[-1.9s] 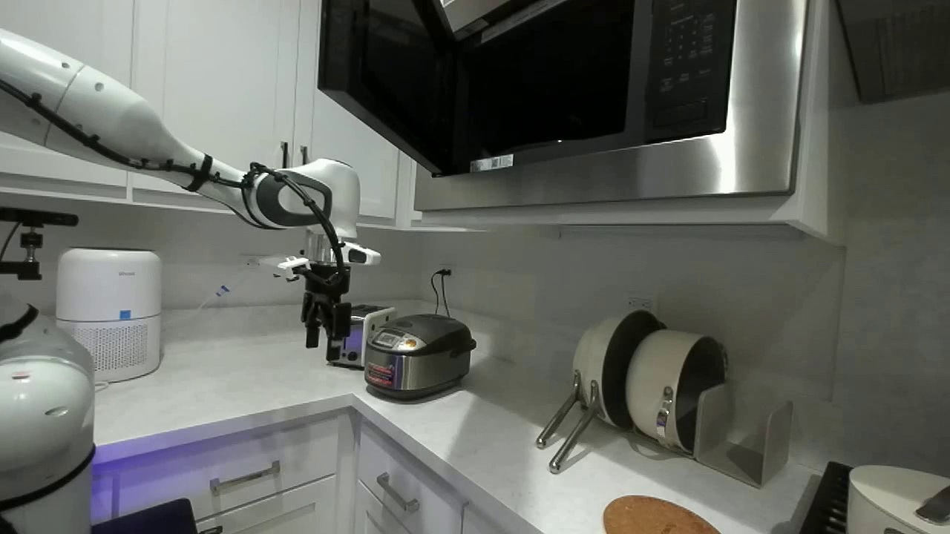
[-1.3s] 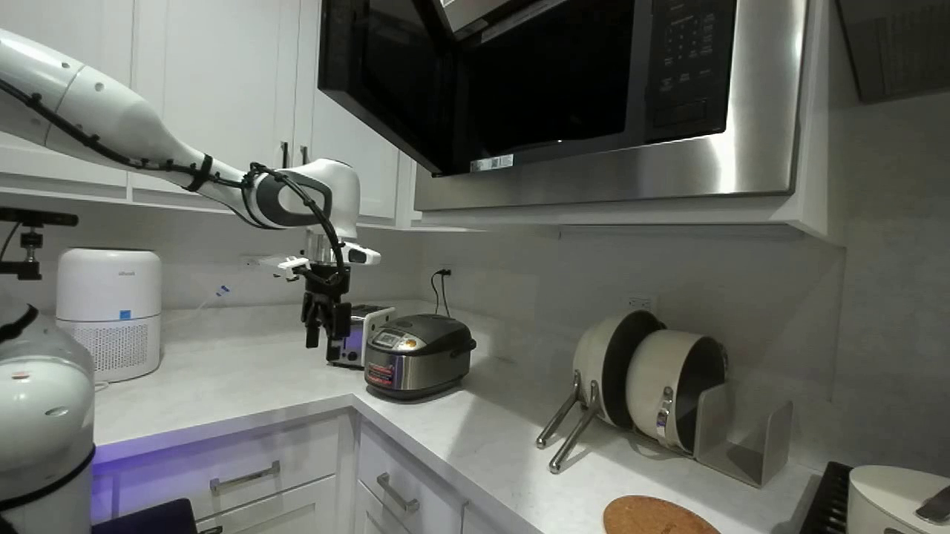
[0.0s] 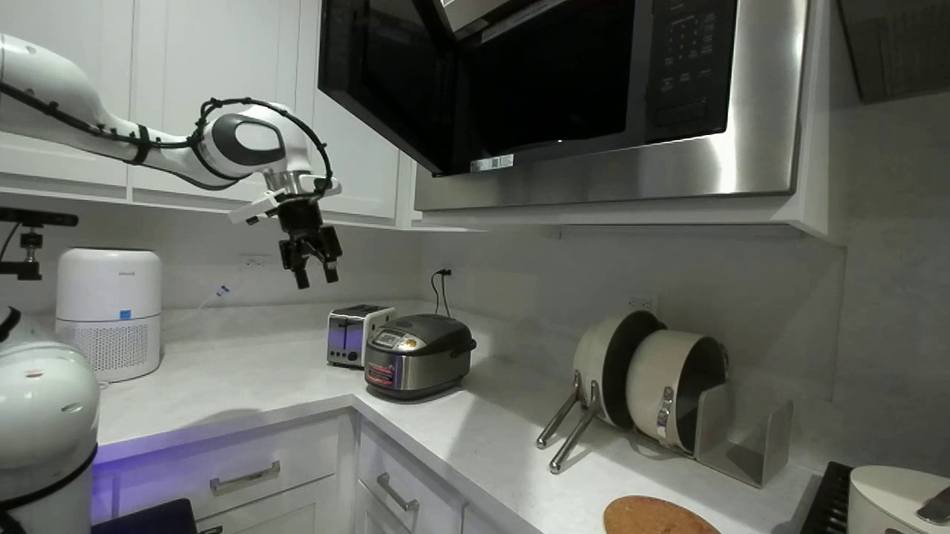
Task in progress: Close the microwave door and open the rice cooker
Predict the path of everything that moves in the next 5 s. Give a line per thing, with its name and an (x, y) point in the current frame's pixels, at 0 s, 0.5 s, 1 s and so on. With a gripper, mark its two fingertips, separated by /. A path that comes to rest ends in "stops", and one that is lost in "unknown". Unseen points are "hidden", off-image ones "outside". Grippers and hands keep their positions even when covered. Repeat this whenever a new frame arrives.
black microwave door: (390, 62) (390, 62) (390, 62) (390, 62) (390, 62) (390, 62) (390, 62) (390, 62) (400, 64) (419, 67) (437, 68)
gripper: (335, 284)/(308, 289) (344, 232)/(321, 250) (358, 186)/(347, 212) (364, 152)/(367, 183) (351, 111)/(368, 146) (340, 91)/(365, 122) (342, 92)/(351, 103) (346, 89)/(346, 90) (363, 97)/(364, 97) (395, 119)/(395, 119) (416, 104)/(416, 105)

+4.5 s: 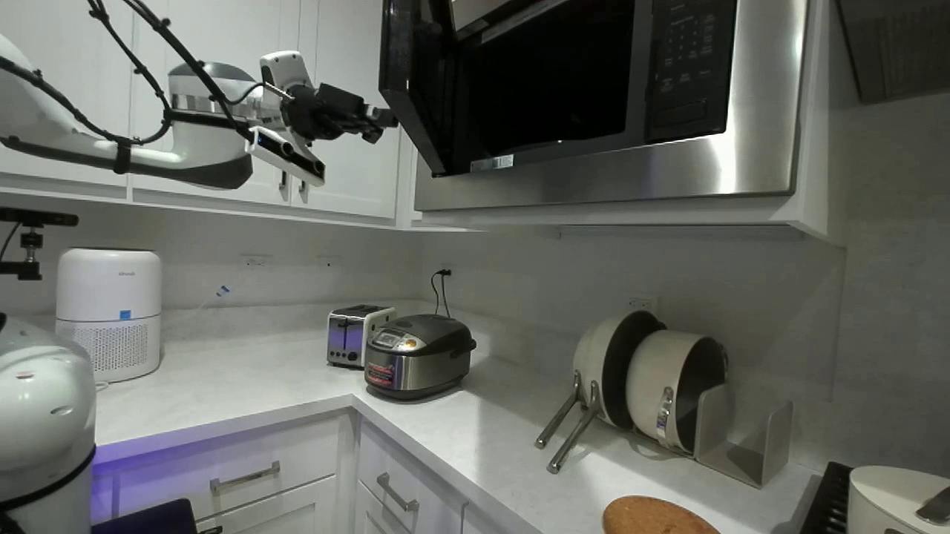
black microwave door: (420, 67) (438, 68) (456, 69) (474, 70) (491, 70) (506, 72) (521, 76) (527, 79) stops
gripper: (397, 119)/(397, 119) (417, 103)/(417, 104) (436, 91)/(436, 92) (462, 95)/(462, 95) (489, 96)/(488, 96) (521, 101)/(520, 102) (548, 122)/(548, 122) (562, 126)/(562, 127) (575, 127)/(575, 127) stops

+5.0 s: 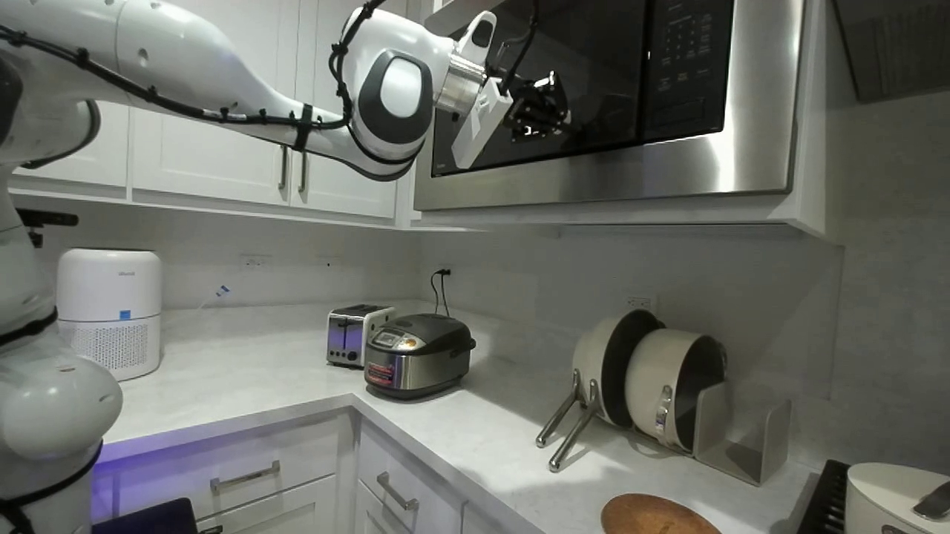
gripper: (579, 127)/(579, 128) (582, 130)/(582, 130) (584, 132)/(584, 132) (581, 131)/(581, 132) (565, 141)/(565, 141) (521, 154)/(521, 154) (480, 164)/(480, 164) (437, 168)/(433, 173) (399, 160)/(382, 178) (376, 171)/(360, 185) (342, 192)/(327, 198)

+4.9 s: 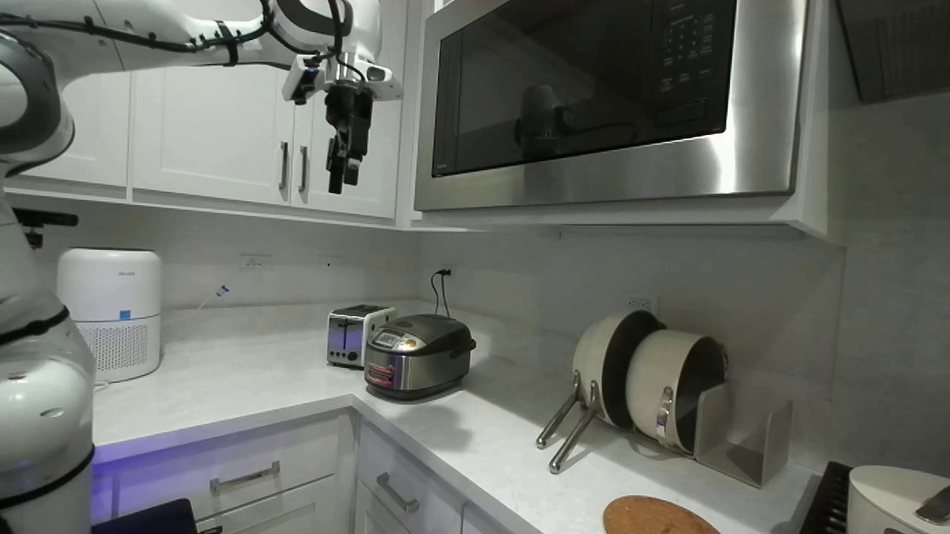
gripper: (353, 185)/(338, 193) (319, 217)/(302, 216) (319, 254)/(294, 249) (333, 277)/(303, 271) (347, 288)/(318, 285) (360, 293)/(332, 291) (365, 293)/(345, 292) (369, 296)/(364, 296) (380, 296)/(380, 296) (391, 303)/(391, 303) (399, 316)/(399, 316)

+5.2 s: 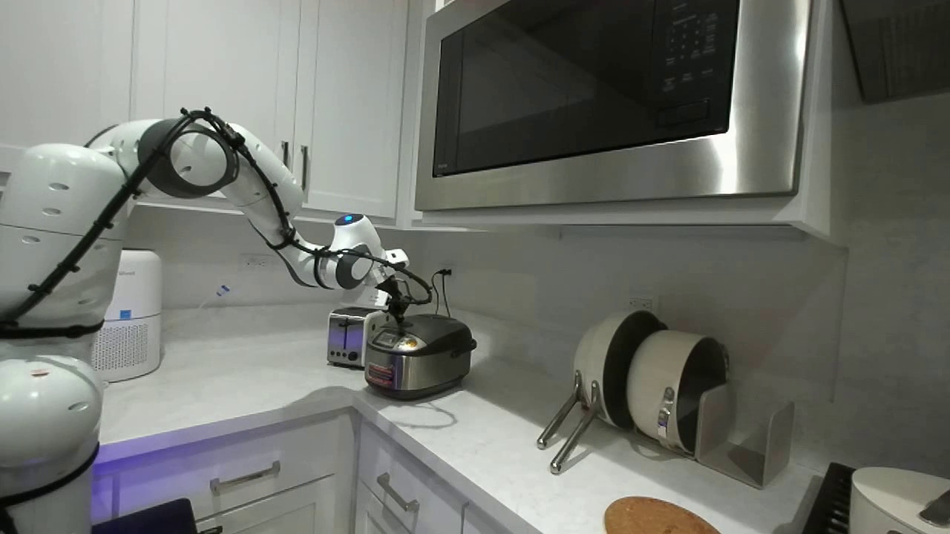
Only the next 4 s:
dark rice cooker lid: (427, 328) (427, 328) (427, 328) (427, 328) (428, 320) (441, 302) (450, 292) stops
gripper: (403, 320)/(403, 320) (407, 321)/(406, 321) (407, 321)/(407, 321) (408, 322)/(408, 322) (412, 310)/(412, 310) (419, 278)/(419, 278) (410, 252)/(409, 252) (389, 234)/(388, 234) (375, 234)/(375, 234)

